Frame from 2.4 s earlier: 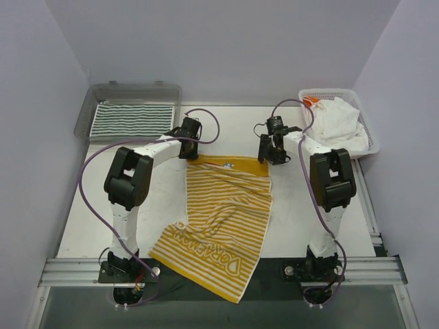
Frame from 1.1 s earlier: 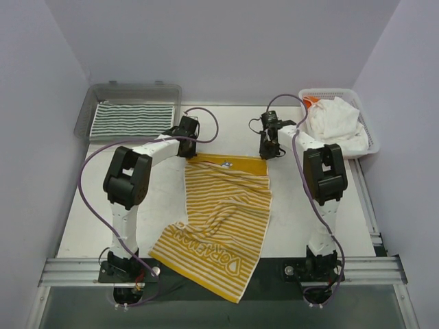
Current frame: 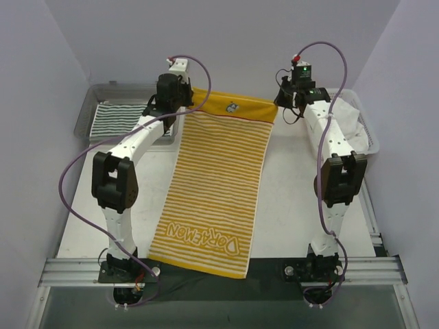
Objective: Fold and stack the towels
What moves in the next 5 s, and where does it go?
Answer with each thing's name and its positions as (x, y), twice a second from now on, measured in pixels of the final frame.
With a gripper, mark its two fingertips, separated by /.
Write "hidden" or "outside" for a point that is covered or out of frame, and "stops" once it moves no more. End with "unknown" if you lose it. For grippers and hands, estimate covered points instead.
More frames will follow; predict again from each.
yellow striped towel: (215, 183) (219, 173) (222, 163) (220, 166) (216, 178) (215, 191) (215, 192) (223, 190) (224, 181) (225, 173) (228, 166)
robot's left gripper: (190, 91)/(190, 91) (196, 82)/(196, 82) (198, 72)/(198, 72) (194, 92)/(194, 92) (179, 113)/(179, 113) (172, 166)/(172, 166) (170, 191)/(170, 191) (180, 192)/(180, 192) (176, 136)/(176, 136) (175, 105)/(175, 105) (182, 91)/(182, 91)
robot's right gripper: (278, 100)/(278, 100) (285, 88)/(286, 88) (289, 79)/(289, 79) (283, 103)/(283, 103) (272, 131)/(272, 131) (262, 175)/(263, 175) (255, 200)/(256, 200) (267, 185)/(268, 185) (271, 110)/(271, 110) (268, 89)/(269, 89) (277, 75)/(277, 75)

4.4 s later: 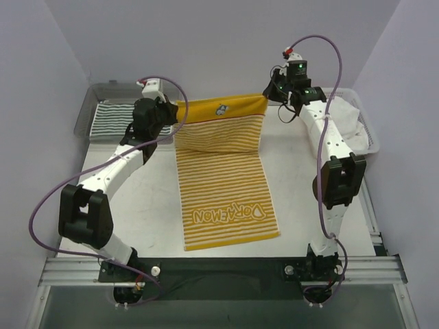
yellow striped towel: (224, 175) (228, 165) (227, 173) (228, 185) (228, 190) (228, 192) (227, 194) (228, 196) (228, 196) (229, 198) (231, 201)
robot's left gripper: (174, 107)/(174, 107) (182, 92)/(182, 92) (182, 100)/(182, 100) (177, 129)/(177, 129) (180, 182)/(180, 182) (181, 184)/(181, 184) (184, 193)/(184, 193) (186, 202)/(186, 202) (186, 205)/(186, 205) (181, 188)/(181, 188) (181, 218)/(185, 217)
robot's right gripper: (267, 91)/(267, 91) (276, 76)/(277, 76) (275, 94)/(276, 94) (280, 116)/(280, 116) (273, 175)/(273, 175) (274, 165)/(274, 165) (276, 169)/(276, 169) (276, 188)/(276, 188) (275, 192)/(275, 193) (279, 172)/(279, 172) (281, 201)/(282, 201)

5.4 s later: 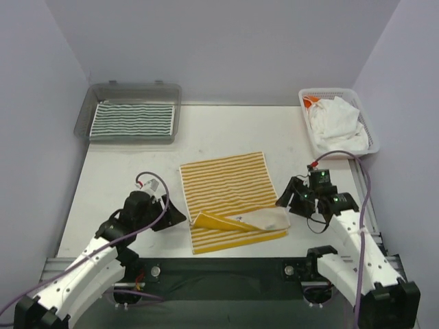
yellow striped towel: (232, 204) (232, 204) (232, 204) (232, 201) (233, 192) (233, 185) stops
robot's left gripper: (173, 222)/(186, 217) (172, 212)/(189, 206) (182, 190)/(197, 187) (197, 166)/(207, 165) (195, 151)/(210, 150) (141, 179)/(165, 174) (124, 192)/(148, 185) (124, 190)/(149, 184) (125, 190)/(149, 184) (136, 193)/(159, 187) (175, 218)/(193, 212)
robot's right gripper: (276, 204)/(287, 208) (275, 205)/(283, 206) (268, 205)/(276, 206) (269, 200)/(274, 202) (266, 188)/(272, 189) (224, 190)/(235, 186) (207, 191)/(212, 188) (202, 196)/(207, 192) (197, 201)/(200, 199) (199, 216)/(201, 214) (267, 193)/(274, 194)

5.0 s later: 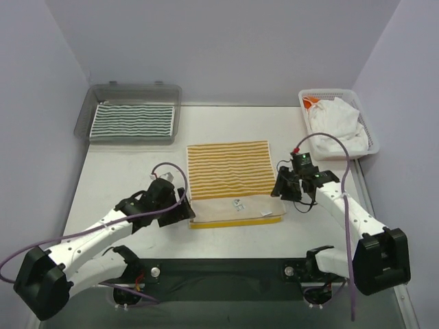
yellow striped towel: (233, 185) (233, 185) (233, 185) (233, 185) (233, 185) (233, 185) (233, 185) (234, 186) (234, 186) (233, 193) (233, 195)
robot's left gripper: (176, 220)/(194, 214) (189, 220)/(199, 216) (192, 220)/(200, 217) (194, 218)/(201, 215) (195, 217)/(205, 213) (197, 218)/(203, 215) (199, 217)/(201, 216) (199, 215)/(200, 214) (192, 195)/(193, 195) (188, 229)/(190, 228) (189, 227)/(191, 226)
robot's right gripper: (271, 194)/(278, 196) (284, 206)/(292, 209) (282, 207)/(289, 211) (281, 207)/(288, 210) (282, 206)/(289, 210) (281, 205)/(287, 208) (281, 207)/(286, 210) (284, 212)/(284, 212) (287, 197)/(287, 197) (280, 228)/(280, 228) (279, 224)/(280, 225)

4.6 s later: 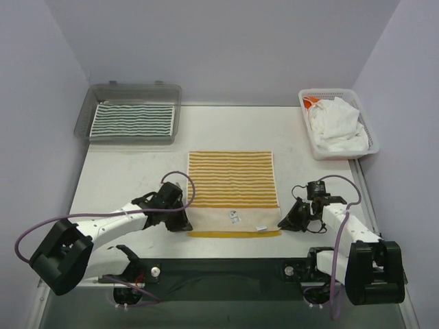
robot's left gripper: (190, 228)/(191, 228) (189, 220)/(191, 219) (187, 215)/(188, 215) (187, 239)/(189, 239) (181, 233)/(191, 229) (188, 238)/(193, 237) (177, 212)/(193, 208) (189, 155)/(197, 153) (187, 162)/(194, 160) (182, 148)/(198, 147) (192, 154)/(204, 154)
robot's right gripper: (279, 227)/(279, 227) (282, 217)/(282, 217) (286, 211)/(286, 211) (279, 238)/(281, 239) (282, 222)/(286, 224) (276, 235)/(278, 237) (281, 197)/(289, 202) (269, 156)/(272, 157) (273, 160)/(275, 161) (274, 153)/(283, 156) (276, 156)/(285, 158)

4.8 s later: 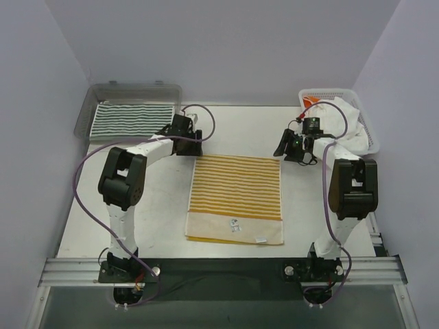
yellow striped towel: (235, 201) (235, 201) (235, 201) (235, 201) (235, 201) (235, 200) (235, 197) (234, 193) (232, 189) stops
robot's left gripper: (189, 153)/(202, 153) (195, 154)/(202, 154) (198, 155)/(198, 155) (198, 155)/(198, 155) (198, 155)/(198, 155) (198, 155)/(198, 155) (196, 154)/(196, 154) (193, 129)/(194, 129) (189, 142)/(189, 142) (186, 162)/(186, 162) (186, 175)/(186, 175)
robot's right gripper: (276, 156)/(284, 158) (277, 156)/(285, 158) (278, 150)/(290, 152) (279, 157)/(285, 158) (274, 160)/(279, 160) (274, 160)/(278, 161) (276, 156)/(276, 156) (276, 135)/(276, 135) (278, 139)/(278, 139) (278, 164)/(278, 164) (280, 176)/(280, 176)

